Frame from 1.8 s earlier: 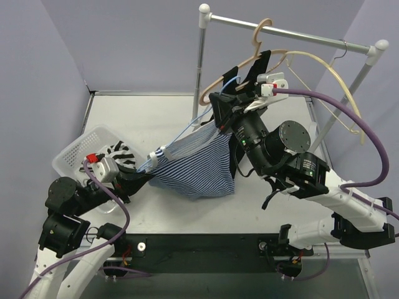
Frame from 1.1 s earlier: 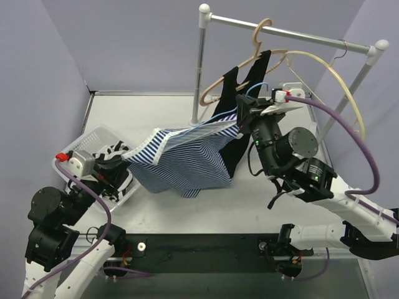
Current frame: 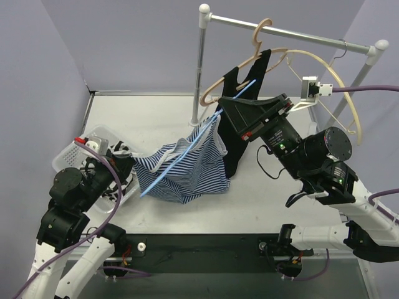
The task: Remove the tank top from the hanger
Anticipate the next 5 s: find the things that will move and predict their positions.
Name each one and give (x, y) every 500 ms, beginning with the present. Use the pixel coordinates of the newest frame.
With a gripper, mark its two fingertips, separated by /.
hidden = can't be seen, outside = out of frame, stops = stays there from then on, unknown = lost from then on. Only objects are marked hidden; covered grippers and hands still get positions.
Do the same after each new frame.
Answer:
blue and white striped tank top: (186, 166) (166, 165) (138, 157) (127, 154) (144, 154) (148, 149) (148, 154) (151, 159) (142, 164) (116, 155) (111, 165)
blue wire hanger: (195, 141) (198, 162) (210, 184) (220, 197) (230, 194) (241, 175) (217, 138) (199, 115) (197, 124) (209, 168) (215, 190)
black tank top: (234, 120) (231, 122) (228, 124) stops
robot's left gripper: (136, 155)/(136, 155) (120, 134)/(120, 134) (78, 99)/(78, 99) (71, 94)/(71, 94) (94, 114)/(94, 114) (91, 120)/(91, 120) (94, 128)/(94, 128) (119, 137)/(119, 137) (120, 135)/(120, 135) (51, 97)/(51, 97) (46, 100)/(46, 100)
robot's right gripper: (222, 99)/(223, 98) (223, 117)/(224, 116) (222, 145)/(222, 145) (227, 150)/(227, 149) (252, 136)/(251, 135) (263, 116)/(263, 116) (232, 91)/(232, 92) (212, 86)/(212, 87) (224, 91)/(225, 92) (220, 138)/(221, 138) (226, 153)/(226, 153)

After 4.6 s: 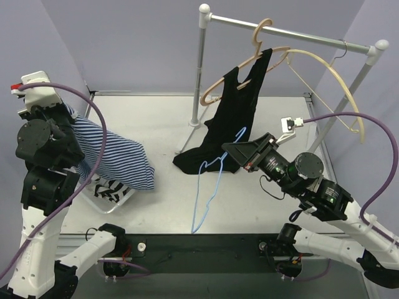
blue and white striped tank top: (109, 153) (112, 169) (117, 173) (116, 173) (119, 174) (113, 171) (108, 168) (111, 168) (117, 171) (115, 168) (116, 167)
blue wire hanger: (213, 179) (216, 193) (233, 202) (235, 204) (232, 205) (230, 206) (229, 203) (233, 193) (247, 170) (261, 141) (272, 115)
robot's left gripper: (45, 98)/(45, 98) (55, 99)/(55, 99) (99, 160)/(100, 159) (84, 153)/(99, 141) (94, 184)/(108, 169) (119, 189)/(122, 186) (84, 165)/(84, 165) (99, 161)/(116, 146) (123, 148)/(143, 146) (119, 156)/(140, 154) (110, 172)/(130, 163)
robot's right gripper: (224, 145)/(224, 145) (226, 160)/(226, 160) (248, 169)/(249, 169) (249, 173)/(249, 173) (244, 176)/(244, 176) (239, 177)/(240, 177) (238, 178)/(239, 178) (242, 167)/(242, 167) (257, 136)/(258, 136) (269, 107)/(269, 107) (281, 76)/(282, 76)

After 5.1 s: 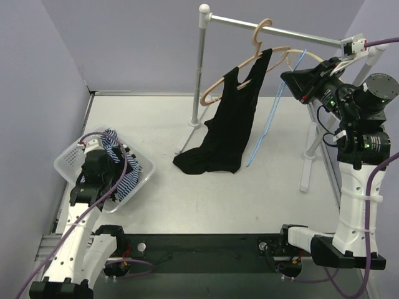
blue wire hanger: (274, 112) (284, 88) (289, 76) (291, 82) (294, 86) (294, 87) (297, 89) (294, 89) (297, 86) (296, 84) (292, 83)
black tank top: (226, 125) (226, 125) (226, 125) (227, 124) (228, 124) (229, 123) (229, 123) (229, 123) (229, 122) (226, 117) (229, 114)
tan wooden hanger: (246, 70) (246, 70) (246, 70) (246, 69) (247, 69) (247, 70) (247, 70) (247, 70) (248, 67) (244, 59) (244, 56)
robot's left gripper: (109, 174)/(129, 163) (102, 176)/(119, 161) (99, 168)/(118, 155) (100, 165)/(120, 152) (107, 160)/(126, 150) (126, 155)/(145, 153) (144, 158)/(161, 164) (137, 155)/(156, 161) stops
robot's right gripper: (284, 73)/(284, 73) (302, 45)/(302, 45) (303, 38)/(303, 38) (300, 46)/(300, 46) (300, 50)/(303, 51) (311, 58)/(318, 62) (273, 61)/(282, 62) (252, 54)/(263, 53) (250, 47)/(261, 45) (251, 37)/(253, 36) (256, 32)/(259, 31)

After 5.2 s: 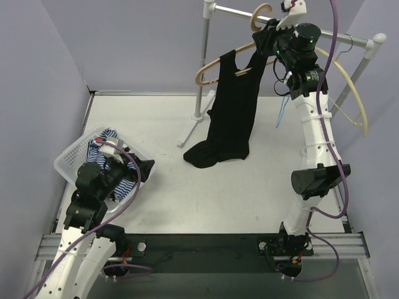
blue wire hanger: (291, 83) (291, 83) (293, 84) (304, 84) (315, 84) (305, 79) (288, 72) (300, 81) (287, 75) (305, 85) (298, 78)
black tank top: (231, 113) (229, 114) (227, 117) (220, 131) (214, 145) (208, 149) (202, 150) (194, 153) (190, 151) (180, 156) (177, 160)
tan wooden hanger: (244, 56) (241, 57) (236, 62) (225, 84) (215, 106) (208, 109) (203, 107) (191, 111) (189, 108) (178, 114) (174, 122)
cream hanger with metal hook: (333, 82) (331, 83) (331, 83) (336, 86) (342, 90) (342, 90) (341, 90) (347, 92) (332, 87) (344, 89) (336, 87)
robot's left gripper: (134, 155)/(154, 161) (134, 155)/(154, 161) (133, 155)/(153, 161) (137, 155)/(156, 162) (135, 136)/(153, 151) (122, 136)/(139, 148) (136, 132)/(147, 140) (127, 133)/(142, 139) (119, 133)/(133, 138) (133, 130)/(148, 134) (136, 131)/(148, 135)
robot's right gripper: (255, 32)/(258, 32) (252, 31)/(255, 30) (244, 34)/(247, 33) (230, 58)/(232, 57) (222, 85)/(225, 84) (217, 81)/(220, 80) (208, 84)/(211, 83) (191, 91)/(195, 91) (192, 88)/(195, 88) (183, 97)/(186, 96) (177, 111)/(181, 110)

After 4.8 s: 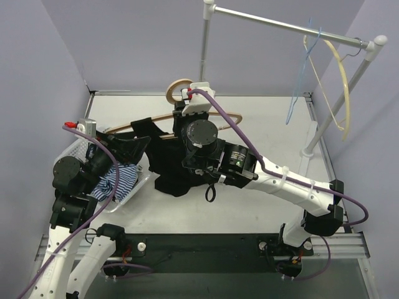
blue wire hanger: (300, 75) (296, 82) (299, 80) (304, 83) (298, 77) (303, 79) (304, 81) (304, 83) (297, 81) stops
black tank top: (177, 159) (177, 160) (177, 161) (182, 157) (184, 158) (186, 158) (188, 160) (191, 162) (192, 175) (190, 176) (188, 176)
tan wooden hanger: (174, 121) (173, 123) (174, 126) (205, 120) (203, 128) (184, 118) (186, 117) (190, 119) (199, 145) (188, 147) (195, 183)
cream hanger with metal hook: (330, 83) (343, 91) (339, 84) (339, 88) stops
robot's left gripper: (135, 132)/(149, 136) (137, 130)/(149, 134) (144, 132)/(144, 132) (138, 130)/(138, 130) (139, 131)/(139, 131) (145, 142)/(145, 142) (154, 150)/(154, 150) (165, 157)/(165, 157) (168, 158)/(168, 158) (178, 164)/(178, 164) (180, 154)/(180, 154)
robot's right gripper: (177, 107)/(181, 107) (179, 110)/(183, 110) (177, 113)/(181, 113) (221, 110)/(224, 109) (226, 115)/(229, 115) (207, 104)/(209, 104) (224, 94)/(225, 95) (220, 107)/(220, 108) (226, 136)/(227, 137) (211, 137)/(211, 138) (216, 165)/(216, 166)

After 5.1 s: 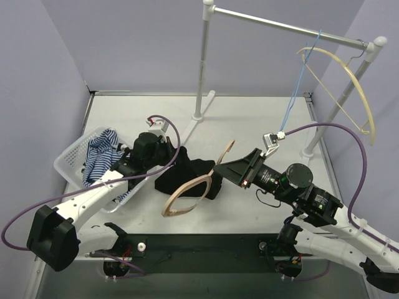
black tank top: (188, 176) (189, 178) (192, 180) (191, 180) (190, 177) (166, 148) (114, 138) (116, 162) stops
tan wooden hanger: (196, 187) (205, 181) (218, 183) (233, 213) (234, 215) (233, 217) (230, 216) (222, 212) (213, 198) (211, 177) (204, 157)
robot's left gripper: (180, 154)/(180, 154) (182, 155)/(182, 155) (178, 158)/(192, 162) (196, 171)/(213, 180) (199, 183)/(199, 183) (160, 135)/(162, 135) (102, 139)/(104, 138) (96, 161)/(111, 152) (103, 139)/(124, 130) (137, 138)/(151, 149) (154, 156)/(162, 170)
robot's right gripper: (215, 167)/(215, 168) (218, 160)/(217, 160) (232, 151)/(231, 150) (245, 169)/(244, 167) (249, 173)/(248, 171) (249, 177)/(249, 175) (245, 177)/(244, 175) (235, 176)/(235, 174) (223, 172)/(224, 171) (218, 156)/(220, 156) (213, 136)/(215, 136)

